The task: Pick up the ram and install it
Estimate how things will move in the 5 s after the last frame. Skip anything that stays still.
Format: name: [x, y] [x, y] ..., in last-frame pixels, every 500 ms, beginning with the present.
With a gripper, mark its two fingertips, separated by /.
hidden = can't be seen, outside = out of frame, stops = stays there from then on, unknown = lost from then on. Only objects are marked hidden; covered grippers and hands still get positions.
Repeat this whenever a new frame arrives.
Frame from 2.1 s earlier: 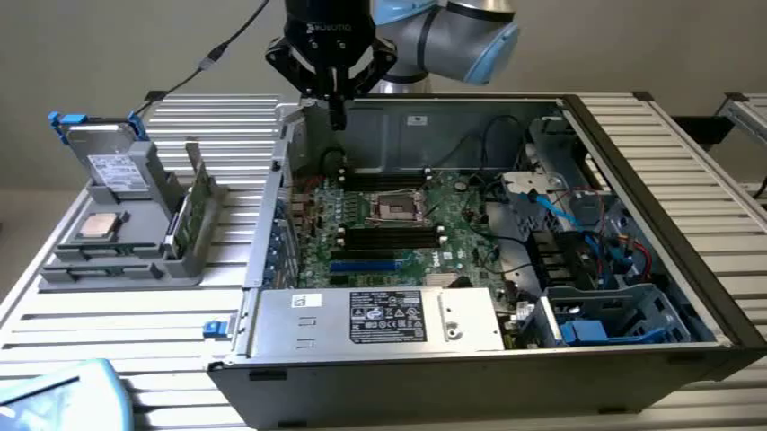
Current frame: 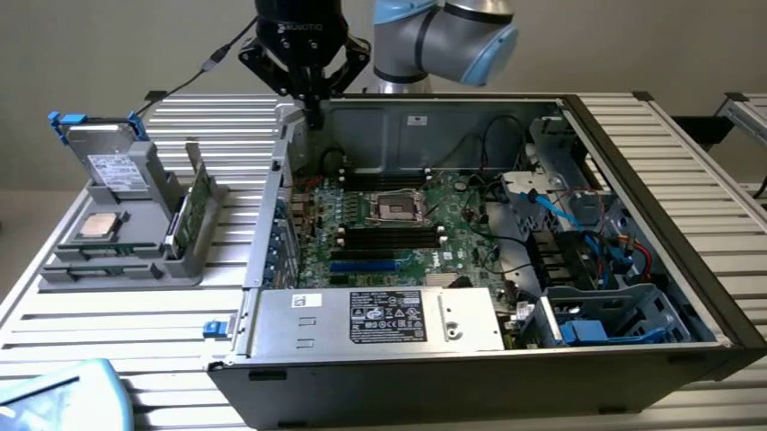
gripper: [317, 124]/[316, 124] [297, 124]/[297, 124] [276, 124]/[276, 124] [256, 125]/[256, 125] [236, 128]/[236, 128] [217, 132]/[217, 132] [197, 136]/[197, 136] [178, 141]/[177, 141] [158, 145]/[157, 145] [139, 149]/[139, 149] [123, 154]/[122, 154]

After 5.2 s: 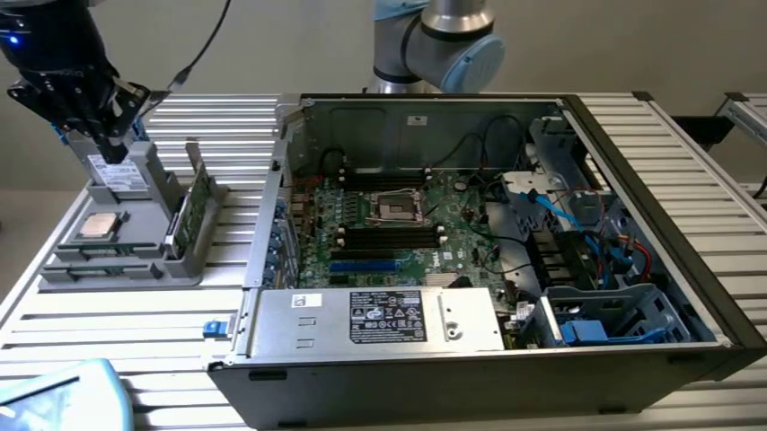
gripper: [117, 156]/[117, 156] [107, 162]/[107, 162] [98, 168]/[98, 168] [89, 174]/[89, 174] [83, 181]/[82, 181] [78, 188]/[78, 188] [78, 194]/[78, 194] [78, 198]/[78, 198] [77, 202]/[77, 202] stops

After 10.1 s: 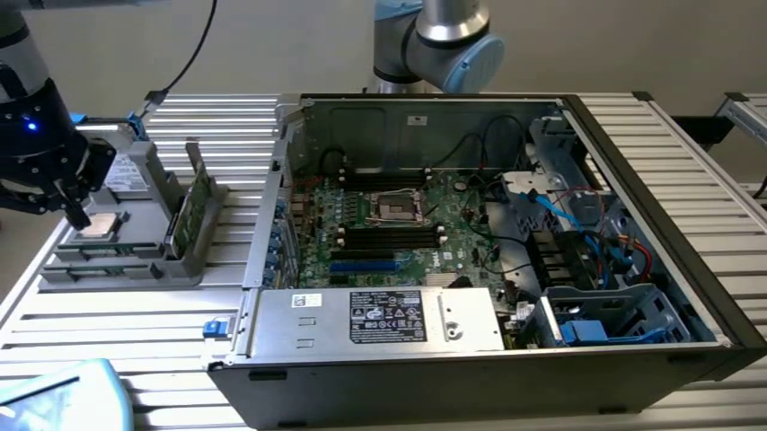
gripper: [79, 222]/[79, 222] [81, 225]/[81, 225] [83, 227]/[83, 228] [85, 229]/[85, 230] [87, 232]/[87, 232] [89, 233]/[89, 233] stops

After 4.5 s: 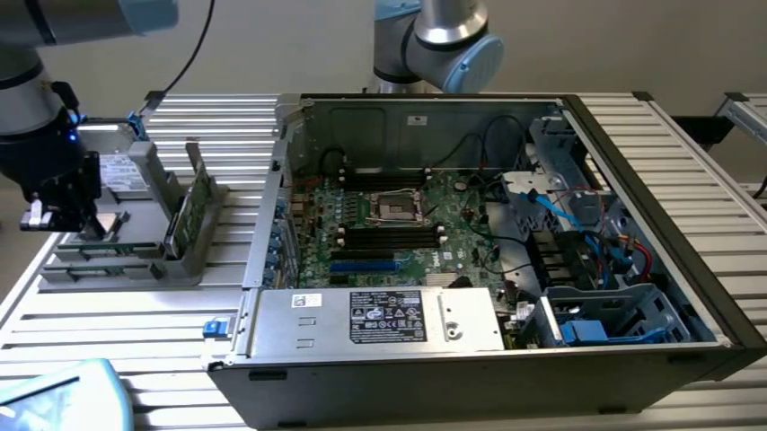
gripper: [92, 235]/[92, 235] [92, 235]/[92, 235] [92, 235]/[92, 235] [92, 235]/[92, 236] [95, 229]/[88, 242] [96, 227]/[86, 248] [93, 232]/[84, 252] [94, 237]/[85, 257] [96, 241]/[87, 261] [98, 246]/[90, 266] [99, 252]/[91, 273]

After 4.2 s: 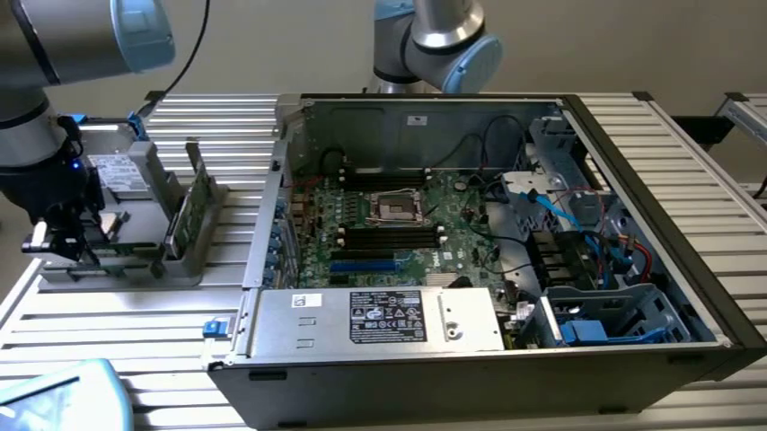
gripper: [97, 243]/[88, 263] [99, 248]/[90, 268] [100, 254]/[91, 274] [103, 258]/[94, 278] [105, 261]/[97, 281] stops

